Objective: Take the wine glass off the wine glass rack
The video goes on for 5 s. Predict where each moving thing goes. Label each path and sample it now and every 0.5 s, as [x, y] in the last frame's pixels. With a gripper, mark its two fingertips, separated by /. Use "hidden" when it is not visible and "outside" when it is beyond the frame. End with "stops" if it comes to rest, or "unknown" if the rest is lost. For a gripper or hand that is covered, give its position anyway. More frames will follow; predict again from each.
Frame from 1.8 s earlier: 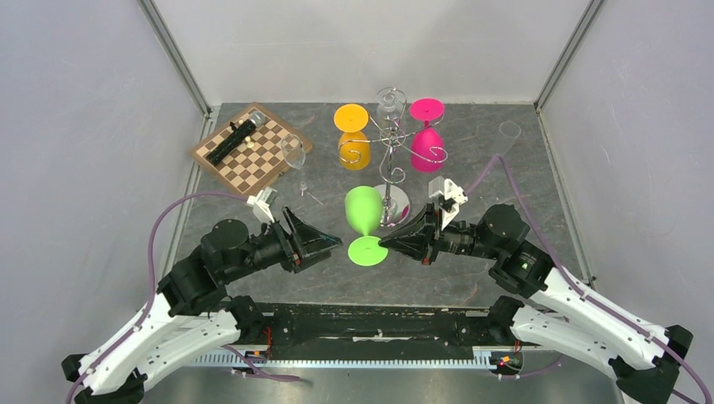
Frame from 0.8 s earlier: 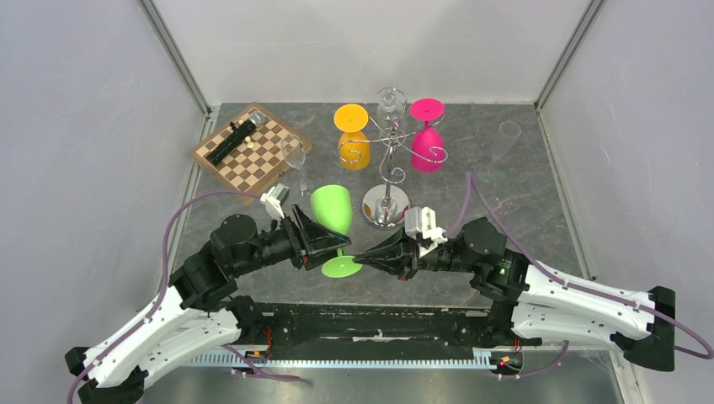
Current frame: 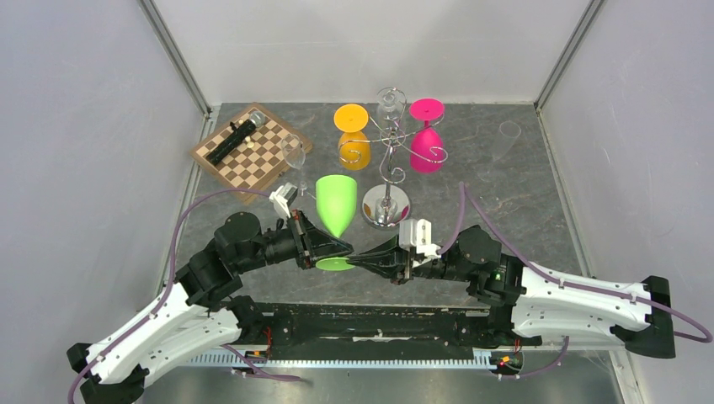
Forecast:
green plastic wine glass: [336, 214] [343, 222] [345, 240] [340, 260] [335, 280] [328, 286] [326, 289] [326, 292] [330, 294] [360, 284] [411, 249]
robot's left gripper: [352, 247]/[352, 247] [352, 256]/[352, 256] [353, 281]/[353, 281] [338, 303]/[338, 303] [327, 315]/[327, 315] [318, 322]/[318, 322] [317, 323]/[317, 323] [316, 324]/[316, 324] [322, 307]/[321, 320] [322, 276]/[329, 294] [315, 255]/[328, 270]
robot's right gripper: [347, 258]/[347, 258] [357, 267]/[359, 246] [364, 263]/[369, 237] [366, 252]/[371, 229] [370, 277]/[370, 253] [364, 294]/[361, 270] [354, 293]/[352, 284] [351, 292]/[351, 291] [352, 293]/[352, 293] [379, 289]/[379, 289] [419, 252]/[419, 252]

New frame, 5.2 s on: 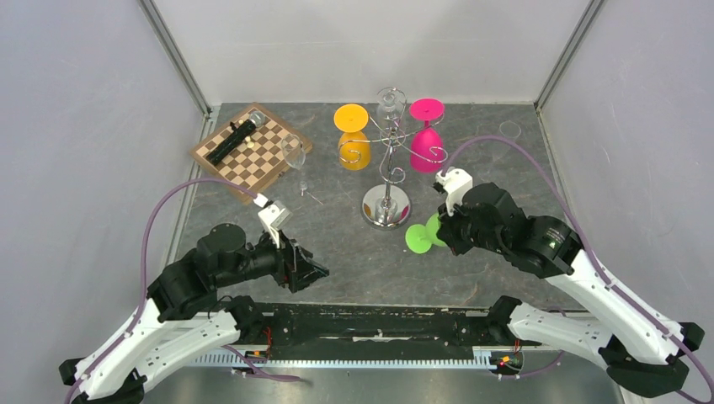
green plastic wine glass: [433, 232] [469, 207] [493, 201] [503, 196] [514, 191] stops
robot's left gripper: [314, 255]/[328, 269] [308, 255]/[322, 270] [309, 259]/[323, 273] [310, 259]/[324, 274] [310, 260]/[324, 274] [310, 259]/[325, 273] [311, 259]/[326, 273] [312, 258]/[328, 272] [310, 247]/[329, 259] [325, 206]/[344, 217] [334, 153]/[356, 155]
robot's right gripper: [439, 233]/[439, 233] [469, 205]/[469, 205] [487, 194]/[487, 194] [500, 181]/[500, 181] [507, 177]/[507, 177] [505, 177]/[505, 177] [502, 169]/[512, 169] [504, 155]/[523, 156] [493, 159]/[514, 160] [470, 170]/[492, 169] [469, 182]/[490, 177]

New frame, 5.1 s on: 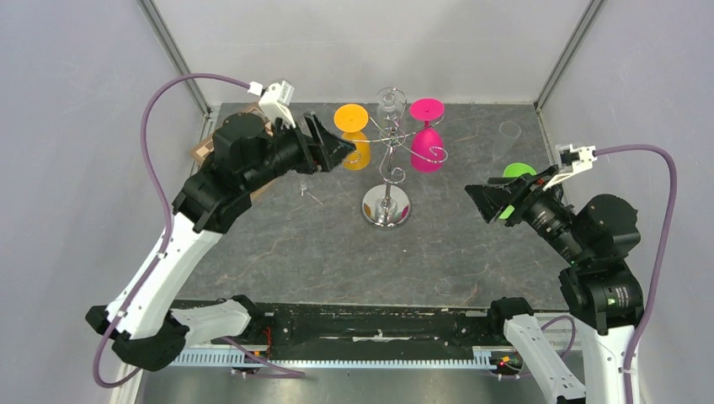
orange plastic wine glass: [354, 140] [354, 140] [354, 140] [354, 140] [353, 139] [353, 136] [354, 134] [353, 132] [348, 127] [352, 123] [359, 123]
robot's left gripper: [330, 145]/[352, 145] [318, 124]/[332, 114] [329, 126]/[336, 114] [335, 124]/[338, 117] [338, 123]/[340, 120] [340, 120]/[340, 120] [340, 118]/[340, 118] [339, 114]/[339, 114] [331, 108]/[331, 108] [336, 102]/[336, 102] [346, 102]/[346, 102]

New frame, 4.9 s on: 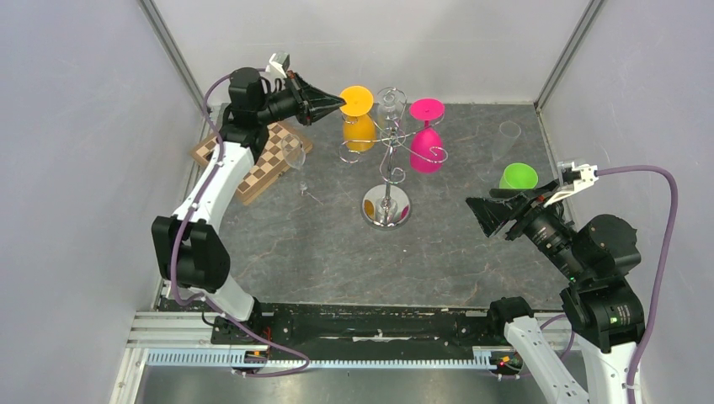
orange plastic wine glass: [358, 122] [364, 127] [356, 143] [339, 149] [322, 156] [318, 178] [327, 212] [344, 237] [362, 250] [370, 250] [376, 248]
robot's left gripper: [344, 102]/[344, 102] [349, 107]/[349, 107] [343, 125]/[343, 125] [321, 127]/[321, 127] [309, 139]/[309, 139] [305, 172]/[305, 172] [327, 223]/[327, 223] [346, 253]/[346, 253] [371, 269]/[371, 269] [383, 275]/[383, 275] [386, 282]/[386, 282]
robot's right gripper: [469, 195]/[491, 188] [469, 195]/[491, 188] [470, 196]/[493, 189] [468, 197]/[492, 189] [461, 194]/[489, 188] [455, 197]/[482, 190] [444, 205]/[465, 198] [432, 221]/[447, 219] [424, 232]/[436, 232] [407, 246]/[417, 247] [390, 261]/[400, 260]

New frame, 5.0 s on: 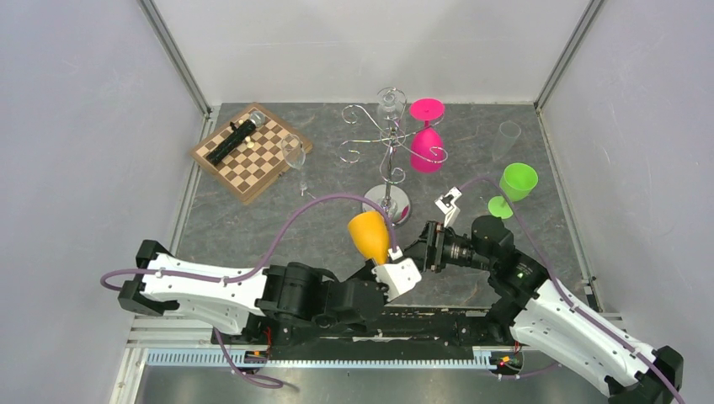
orange plastic wine glass: [377, 248] [384, 253] [384, 253] [383, 252] [387, 253] [394, 253] [403, 243] [407, 228] [408, 224] [407, 226] [402, 233]
robot's left gripper: [387, 282]/[387, 282] [396, 290]/[396, 290] [396, 290]/[396, 290] [396, 290]/[396, 290] [396, 290]/[400, 301] [392, 285]/[400, 303] [381, 266]/[393, 284] [362, 246]/[381, 263] [355, 239]/[373, 247] [353, 234]/[367, 232] [358, 236]/[368, 230]
robot's right gripper: [390, 261]/[399, 260] [386, 269]/[392, 268] [387, 270]/[388, 270] [388, 270]/[388, 270] [390, 270]/[390, 270] [401, 274]/[401, 274] [412, 259]/[412, 259] [417, 243]/[417, 242] [426, 233]/[426, 232] [424, 234]/[425, 233] [419, 239]/[419, 238]

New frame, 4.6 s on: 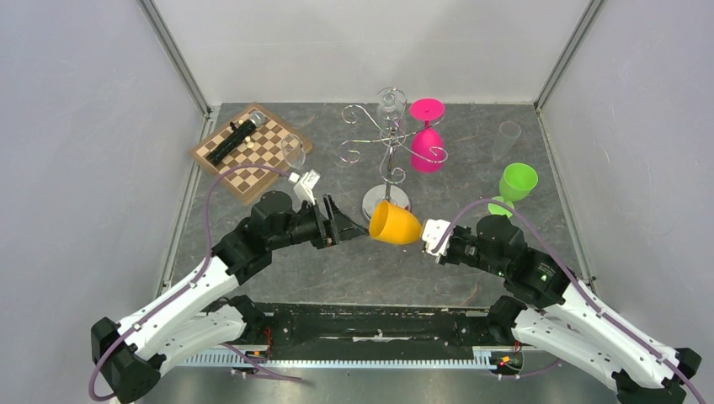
orange plastic wine glass: [406, 228] [401, 235] [397, 232] [394, 234] [390, 235] [364, 232] [324, 228] [308, 217] [296, 206] [297, 197] [296, 196]
robot's left gripper: [354, 234]/[367, 231] [359, 237]/[368, 230] [362, 236]/[366, 232] [366, 236]/[366, 236] [364, 239]/[364, 239] [340, 235]/[340, 235] [300, 230]/[300, 230] [286, 218]/[286, 218] [275, 205]/[275, 205] [277, 193]/[277, 193] [278, 192]/[278, 192]
robot's right gripper: [423, 235]/[423, 234] [417, 239]/[417, 238] [413, 236]/[413, 235] [409, 237]/[410, 236] [410, 242]/[413, 225] [423, 236]/[437, 206] [427, 220]/[456, 190] [433, 222]/[467, 203] [433, 236]/[464, 215] [432, 244]/[462, 222] [431, 244]/[460, 222]

